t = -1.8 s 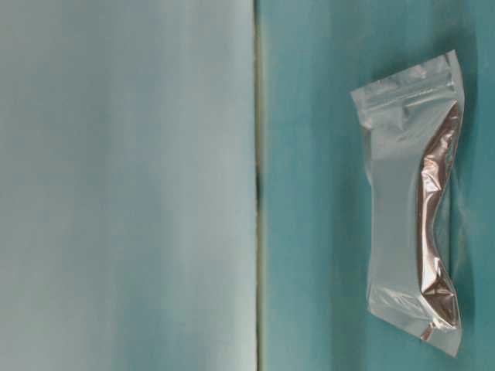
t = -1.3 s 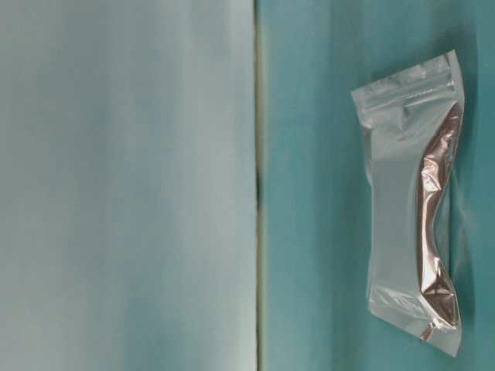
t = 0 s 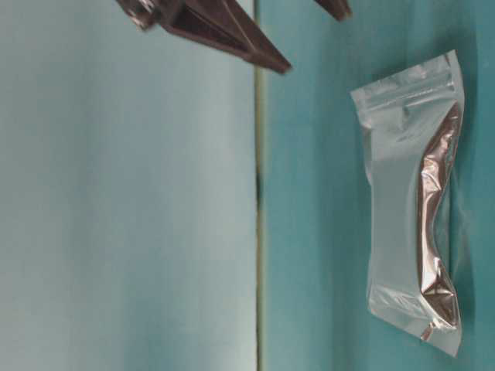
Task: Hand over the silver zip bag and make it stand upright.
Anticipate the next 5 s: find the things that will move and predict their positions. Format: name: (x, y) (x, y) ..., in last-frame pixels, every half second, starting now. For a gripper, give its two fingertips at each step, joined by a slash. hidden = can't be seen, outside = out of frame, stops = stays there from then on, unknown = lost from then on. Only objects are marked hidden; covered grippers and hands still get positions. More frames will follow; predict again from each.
silver zip bag: (411, 201) (411, 201) (411, 201) (411, 201) (411, 201) (410, 202) (410, 203) (366, 188) (306, 172) (264, 177) (243, 172)
left gripper: (288, 70)/(346, 17) (348, 88)/(402, 36) (371, 105)/(417, 57) (373, 131)/(417, 79) (383, 151)/(418, 101) (421, 144)/(420, 129) (419, 141)/(422, 136) (335, 132)/(338, 127) (238, 138)/(239, 132) (187, 163)/(188, 158) (175, 163)/(176, 159)

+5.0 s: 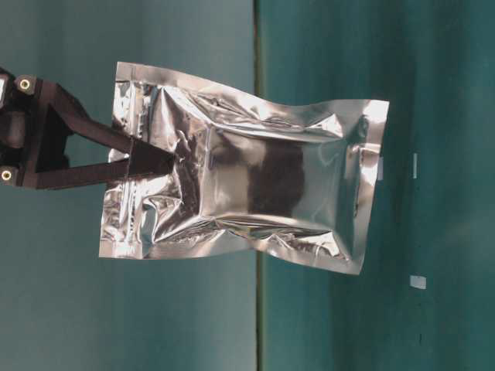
silver zip bag: (242, 172) (260, 167) (281, 161) (291, 157) (291, 158) (292, 158) (293, 157) (294, 156) (295, 155) (297, 154) (298, 153)
left gripper: (175, 163)/(176, 159) (193, 160)/(194, 156) (215, 154)/(215, 152) (225, 151)/(225, 148) (225, 152)/(225, 150) (228, 151)/(228, 149) (230, 150)/(230, 147) (231, 150)/(231, 147) (233, 148)/(233, 146) (237, 145)/(237, 143) (240, 143)/(240, 141)
right gripper: outside outside outside (267, 369)/(251, 364) (274, 361)/(258, 347) (309, 292)/(292, 286) (343, 210)/(323, 219) (354, 167)/(335, 182) (357, 150)/(340, 165) (359, 147)/(343, 160) (360, 147)/(347, 157)

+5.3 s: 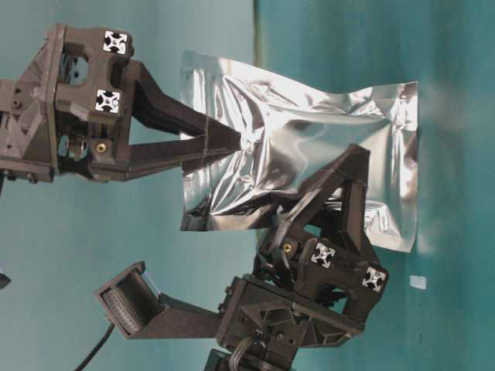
silver zip bag: (299, 152) (292, 155) (291, 156) (289, 159) stops
left gripper: (241, 141)/(241, 139) (254, 152)/(221, 164) (212, 136)/(186, 147) (154, 109)/(141, 122) (121, 68)/(116, 86) (109, 30)/(108, 53) (108, 7)/(108, 34) (112, 0)/(111, 19) (112, 0)/(112, 11) stops

